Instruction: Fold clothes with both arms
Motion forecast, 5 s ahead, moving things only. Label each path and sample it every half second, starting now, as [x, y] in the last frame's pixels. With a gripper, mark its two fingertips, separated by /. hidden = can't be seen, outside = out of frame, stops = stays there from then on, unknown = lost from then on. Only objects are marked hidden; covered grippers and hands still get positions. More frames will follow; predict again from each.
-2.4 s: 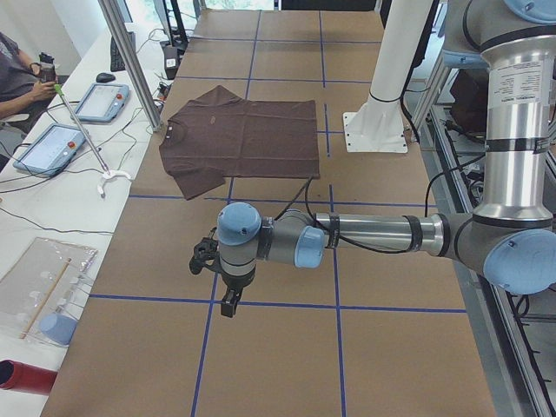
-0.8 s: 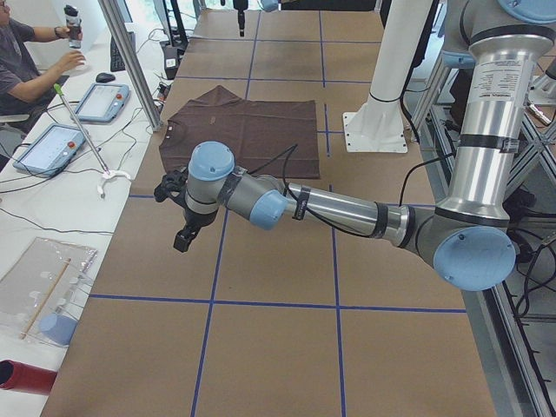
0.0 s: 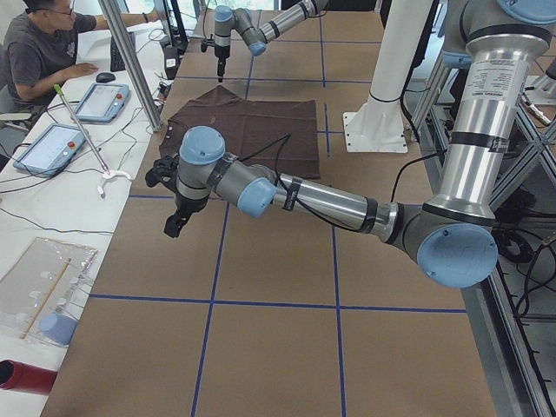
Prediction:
robot's right gripper: [221, 83]/[223, 75] [221, 88]/[223, 79] [220, 90]/[222, 81] [221, 90]/[223, 82] [221, 88]/[221, 88] [220, 88]/[220, 88] [220, 90]/[221, 85] [219, 91]/[221, 82] [220, 91]/[221, 86] [218, 90]/[218, 87] [215, 88]/[215, 88]

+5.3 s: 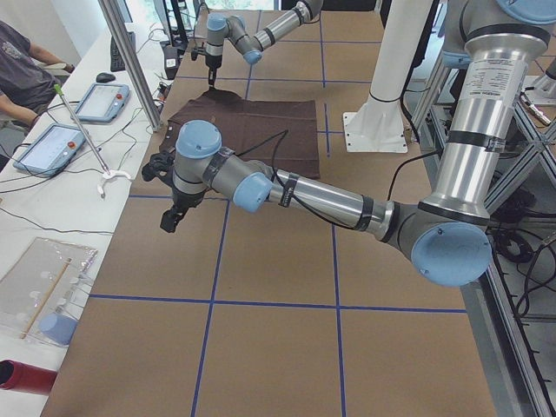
robot's left gripper: [172, 229]/[192, 207] [172, 228]/[192, 206] [172, 228]/[192, 206] [173, 211]/[189, 189] [187, 193]/[195, 173] [186, 196]/[191, 178] [185, 203]/[190, 186] [185, 203]/[189, 187] [187, 202]/[191, 188] [187, 201]/[190, 191] [189, 195]/[190, 190]
robot's right gripper: [211, 91]/[211, 91] [209, 106]/[209, 106] [211, 112]/[211, 110] [215, 106]/[217, 97] [232, 83]/[236, 72] [243, 67]/[245, 57] stops

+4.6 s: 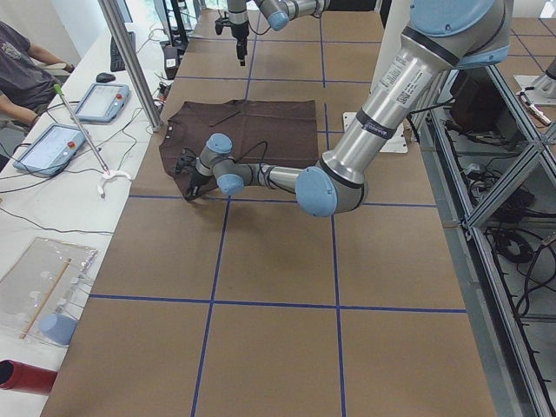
robot's left gripper: [188, 200]/[190, 192] [189, 192]/[190, 188] [192, 162]/[192, 161] [196, 136]/[196, 136] [202, 132]/[202, 126] [227, 137]/[227, 118] [253, 150]/[252, 130] [274, 161]/[273, 142] [279, 157]/[279, 139] stops
robot's right gripper: [244, 66]/[245, 56] [244, 66]/[246, 56] [244, 66]/[246, 56] [244, 66]/[246, 56] [244, 68]/[246, 58] [252, 68]/[254, 60] [276, 76]/[278, 68] [294, 85]/[297, 77] [308, 99]/[310, 90] [310, 105]/[312, 95] [311, 106]/[312, 97]

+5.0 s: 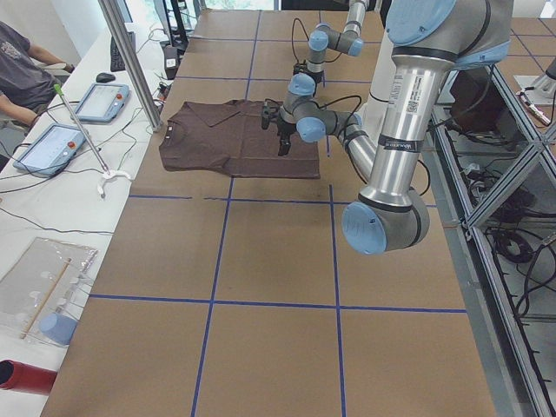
robot's left gripper: [280, 155]/[279, 137] [280, 155]/[279, 136] [279, 153]/[279, 134] [296, 159]/[292, 142] [312, 170]/[305, 155] [316, 182]/[308, 167] [322, 181]/[314, 167] stops
robot's right gripper: [311, 106]/[312, 97] [311, 105]/[312, 102] [311, 103]/[311, 103] [310, 100]/[310, 100] [309, 99]/[309, 99] [307, 99]/[307, 98] stops

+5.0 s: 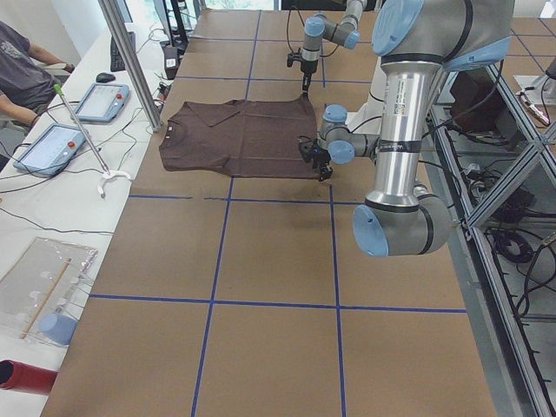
brown t-shirt: [241, 137] [241, 137] [241, 137] [247, 134] [253, 132] [257, 131] [262, 130] [259, 130] [252, 132] [246, 133] [243, 133]
robot's left gripper: [320, 181]/[314, 169] [319, 181]/[314, 171] [317, 176]/[316, 175] [317, 171]/[317, 171] [322, 157]/[321, 157] [346, 139]/[346, 139] [339, 130]/[339, 129] [294, 133]/[294, 132] [264, 141]/[264, 140] [233, 156]/[233, 155] [221, 155]/[221, 155]
robot's right gripper: [305, 97]/[305, 97] [305, 97]/[305, 97] [305, 97]/[305, 97] [307, 95]/[307, 95] [317, 82]/[317, 82] [331, 68]/[331, 68] [314, 67]/[314, 66] [283, 70]/[283, 70] [261, 76]/[261, 76] [240, 79]/[240, 79] [230, 81]/[230, 81]

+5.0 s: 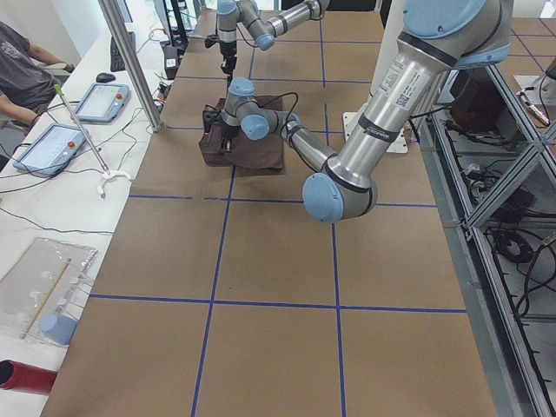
robot's left gripper: [221, 155]/[221, 155] [217, 156]/[217, 155] [215, 156]/[215, 155] [214, 153]/[214, 152] [215, 155]/[214, 143] [220, 146]/[219, 128] [229, 137]/[227, 119] [232, 136]/[229, 118] stops
robot's right gripper: [230, 81]/[230, 81] [225, 82]/[225, 82] [224, 82]/[224, 82] [224, 82]/[225, 82] [224, 84]/[227, 81] [242, 86]/[248, 79] [264, 97]/[269, 88] [269, 101]/[273, 92] [270, 102]/[273, 95] [272, 98]/[272, 98] [292, 92]/[292, 92]

